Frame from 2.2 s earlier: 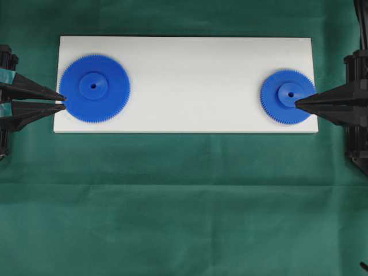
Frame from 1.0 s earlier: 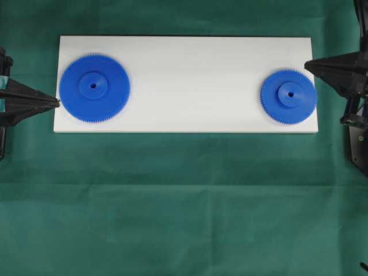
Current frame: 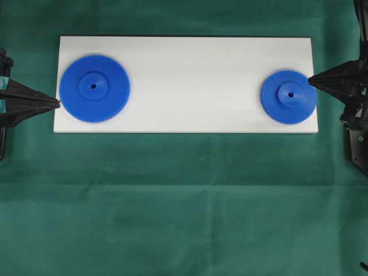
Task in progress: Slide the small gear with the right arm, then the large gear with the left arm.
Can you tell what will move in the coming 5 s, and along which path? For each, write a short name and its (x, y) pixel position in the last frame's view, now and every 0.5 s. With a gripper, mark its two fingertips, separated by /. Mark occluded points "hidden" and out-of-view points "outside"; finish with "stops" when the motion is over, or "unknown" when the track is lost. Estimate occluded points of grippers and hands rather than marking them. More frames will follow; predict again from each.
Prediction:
large blue gear: (94, 89) (94, 89) (94, 89) (94, 89) (94, 89) (94, 89) (94, 89) (94, 89) (94, 89) (91, 89) (87, 89)
small blue gear: (289, 97) (289, 97) (289, 97) (287, 96) (284, 95) (283, 95) (266, 91) (222, 85) (169, 88) (155, 89) (149, 90)
robot's right gripper: (311, 89)/(318, 71) (307, 90)/(315, 74) (300, 97)/(308, 83) (292, 99)/(300, 85) (284, 97)/(293, 84) (285, 98)/(294, 85) (277, 102)/(286, 88) (226, 95)/(234, 80) (163, 97)/(170, 82) (149, 98)/(156, 82) (149, 99)/(156, 83)

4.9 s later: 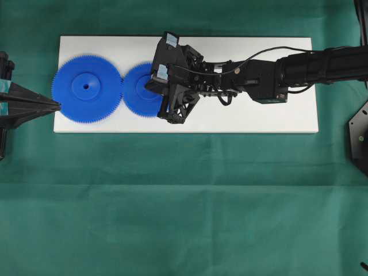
small blue gear: (149, 90) (149, 90) (150, 90) (154, 92) (169, 94) (216, 97) (263, 95) (281, 84) (292, 85) (297, 86) (298, 86)
robot's left gripper: (52, 102)/(52, 102) (52, 102)/(52, 102) (52, 102)/(52, 102) (52, 102)/(52, 102) (53, 102)/(53, 102) (56, 103)/(56, 104) (60, 103)/(60, 104) stops
robot's right gripper: (149, 98)/(156, 82) (150, 98)/(156, 82) (150, 98)/(156, 82) (152, 98)/(157, 82) (168, 101)/(173, 85) (223, 109)/(228, 92) (267, 101)/(276, 88) (285, 89)/(296, 78) (288, 88)/(299, 77) (299, 74)/(310, 62) (304, 70)/(314, 57)

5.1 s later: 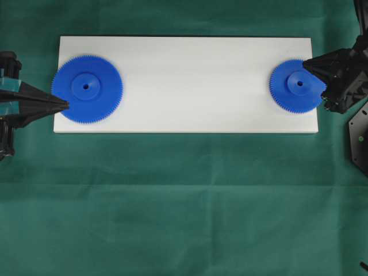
large blue gear: (87, 89) (87, 89) (87, 89) (87, 89) (87, 89) (87, 89) (89, 88) (92, 87) (116, 82) (175, 76) (215, 80)
robot's left gripper: (62, 100)/(62, 100) (65, 72)/(65, 72) (80, 78)/(80, 78) (88, 81)/(88, 81) (86, 84)/(87, 84) (90, 79)/(90, 79) (88, 81)/(88, 81) (88, 81)/(88, 81) (107, 77)/(107, 77) (183, 70)/(183, 71) (236, 79)/(236, 79)

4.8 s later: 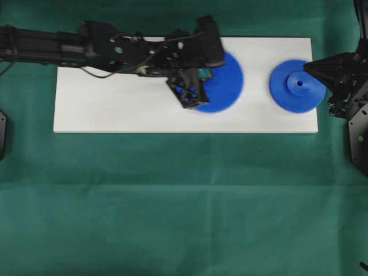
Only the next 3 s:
large blue gear: (210, 79) (224, 80) (237, 81) (246, 82) (241, 83) (207, 87) (147, 88)
small blue gear: (298, 86) (301, 86) (304, 86) stops
robot's left gripper: (218, 77)/(219, 77) (256, 78)/(256, 78) (253, 79)/(253, 79) (253, 79)/(253, 79) (252, 79)/(252, 80) (211, 88)/(211, 88) (132, 85)/(132, 85)

